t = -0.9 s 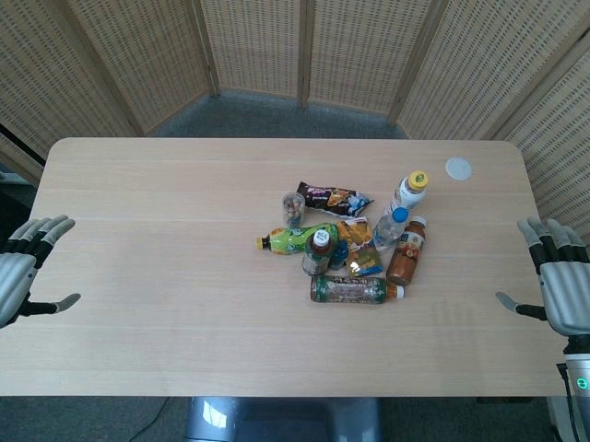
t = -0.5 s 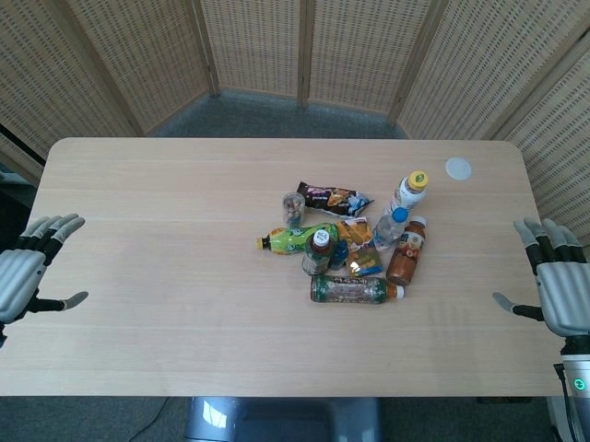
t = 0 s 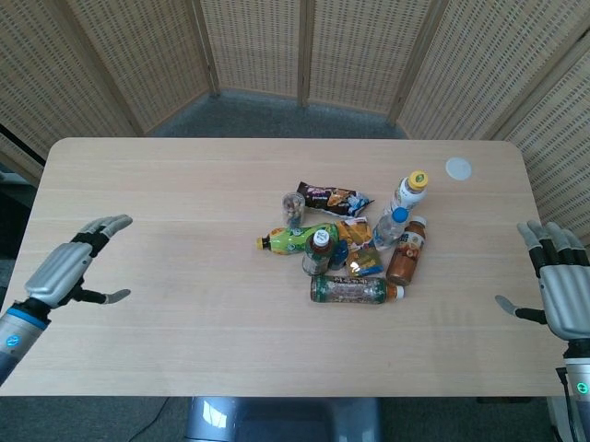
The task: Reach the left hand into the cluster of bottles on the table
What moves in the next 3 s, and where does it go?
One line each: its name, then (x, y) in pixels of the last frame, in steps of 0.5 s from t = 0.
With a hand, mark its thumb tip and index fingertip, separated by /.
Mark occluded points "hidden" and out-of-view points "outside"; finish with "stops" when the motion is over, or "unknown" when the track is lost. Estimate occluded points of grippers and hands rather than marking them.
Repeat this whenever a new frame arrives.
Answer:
green-labeled tea bottle with white cap: (318, 253) (318, 253) (318, 253) (318, 253) (317, 250) (304, 223) (273, 176)
left robot hand: (130, 292)/(132, 219) (207, 285)/(211, 219) (274, 281)/(277, 219) (315, 274)/(318, 221) (332, 257)/(338, 220) (320, 228)/(324, 207) (290, 180)/(295, 161)
right robot hand: (496, 296)/(518, 224) (507, 302)/(534, 229) (527, 309)/(561, 234) (553, 317)/(582, 243) (568, 324)/(588, 251) (548, 320)/(583, 247) (520, 316)/(553, 242)

